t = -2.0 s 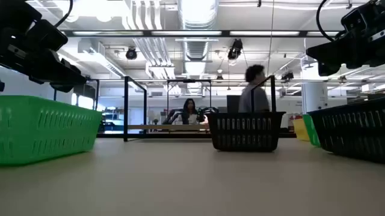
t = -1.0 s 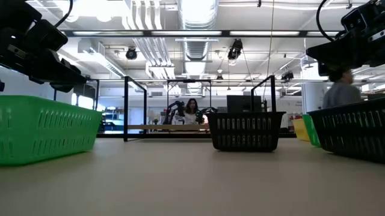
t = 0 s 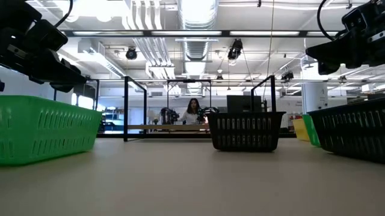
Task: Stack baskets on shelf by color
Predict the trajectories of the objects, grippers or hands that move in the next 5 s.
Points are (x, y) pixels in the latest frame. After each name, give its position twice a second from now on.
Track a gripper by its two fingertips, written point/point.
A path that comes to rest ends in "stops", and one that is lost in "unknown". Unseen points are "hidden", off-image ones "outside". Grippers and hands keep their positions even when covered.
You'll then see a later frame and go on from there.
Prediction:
black plastic basket: (245, 131) (245, 131) (245, 131) (245, 131) (245, 131) (244, 128) (232, 100) (226, 82) (242, 109) (246, 115) (246, 115)
robot's left gripper: (82, 86)/(82, 86) (82, 86)/(82, 86) (82, 86)/(82, 86) (82, 86)/(82, 86) (82, 86)/(82, 86) (87, 77)/(87, 77) (90, 69)/(90, 69) (92, 66)/(92, 66) stops
robot's right gripper: (307, 63)/(307, 63) outside (253, 9)/(253, 9) (241, 45)/(242, 48) (245, 84)/(243, 89) (246, 131)/(246, 130) (222, 62)/(222, 62) (233, 85)/(233, 85) (246, 106)/(246, 106) (251, 108)/(249, 107) (247, 74)/(248, 75)

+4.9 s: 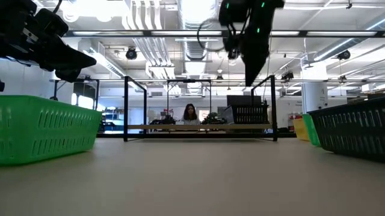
green plastic basket: (43, 129) (43, 129) (43, 129) (43, 129) (43, 129) (43, 129) (45, 129) (46, 129) (51, 72) (208, 23) (185, 71)
robot's left gripper: (95, 67)/(95, 67) (93, 64)/(93, 64) (93, 61)/(93, 61) (71, 30)/(71, 30) outside outside outside outside (50, 1)/(50, 1) outside (190, 62)/(190, 62)
robot's right gripper: (247, 84)/(248, 85) (304, 44)/(305, 52) (348, 54)/(348, 62) (337, 82)/(337, 83) (342, 93)/(333, 91) (343, 85)/(336, 88) (338, 73)/(332, 77) (331, 72)/(325, 75) (329, 66)/(323, 69) (327, 51)/(322, 57) (326, 52)/(323, 59)

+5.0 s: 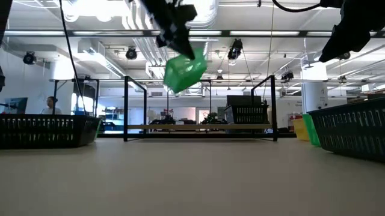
green plastic basket: (185, 71) (164, 103) (154, 113) stops
yellow plastic basket: hidden hidden hidden hidden hidden hidden hidden hidden hidden (375, 17) (335, 38)
robot's left gripper: (190, 62)/(190, 62) (166, 101)/(166, 101) (155, 112)/(155, 112) (154, 111)/(154, 112) (158, 96)/(157, 97) (188, 39)/(191, 34) (195, 16)/(197, 8) (184, 34)/(184, 26) (184, 9)/outside outside outside
robot's right gripper: (326, 52)/(323, 59) (312, 55)/(314, 61) (311, 56)/(313, 63) (310, 55)/(312, 62) (310, 55)/(313, 62) (322, 54)/(322, 63) outside outside outside outside outside

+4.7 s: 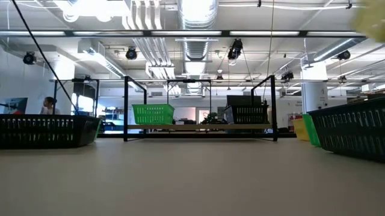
yellow plastic basket: (375, 17) (308, 52) (240, 87) (199, 109) (200, 111) stops
robot's left gripper: outside outside outside outside outside outside (125, 1)/outside (103, 21)/(97, 6) outside outside (163, 18)/(167, 3)
robot's right gripper: outside outside (192, 86)/(192, 86) (200, 108)/(200, 108) (203, 112)/(203, 112) (205, 97)/(205, 97) (204, 48)/(204, 50) (275, 33)/(275, 35) outside outside outside

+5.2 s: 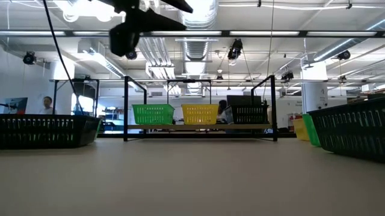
black plastic basket: (356, 130) (354, 129) (352, 127) (328, 100) (241, 28) (233, 62) (240, 89) (242, 105) (243, 113) stops
robot's left gripper: (187, 27)/(192, 14) (201, 4)/outside outside (164, 11)/outside (131, 17)/(126, 2) (129, 28)/(128, 13) (138, 33)/(139, 20) (139, 33)/(141, 20) (139, 33)/(141, 20) (141, 34)/(143, 22) (138, 52)/(137, 42)
robot's right gripper: outside outside outside outside outside (235, 54)/(235, 54) (247, 83)/(247, 83) (245, 96)/(245, 96) (248, 91)/(246, 89) (229, 68)/(231, 68) (202, 49)/(206, 55)

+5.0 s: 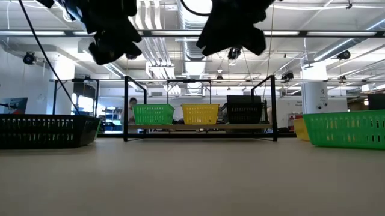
black plastic basket: (46, 131) (46, 131) (46, 131) (46, 131) (41, 129) (31, 125) (32, 127) (33, 130) stops
green plastic basket: (66, 130) (66, 130) (66, 130) (66, 130) (75, 112) (88, 82) (115, 81) (141, 81) (161, 83) (159, 94) (157, 105)
robot's left gripper: (138, 52)/(137, 42) (85, 93)/(89, 92) (83, 102)/(102, 102) (83, 121)/(97, 122) (99, 114)/(99, 114) (89, 45)/(89, 44) outside (166, 31)/(166, 31) (146, 76)/(146, 76) (144, 88)/(144, 88) (148, 88)/(144, 89)
robot's right gripper: (202, 49)/(206, 55) (250, 58)/(252, 60) (264, 58)/(264, 60) (296, 56)/(295, 57) (302, 52)/(301, 53) (284, 50)/(284, 50) (283, 39)/(283, 39) (284, 23)/(285, 24) (282, 27)/(283, 29) stops

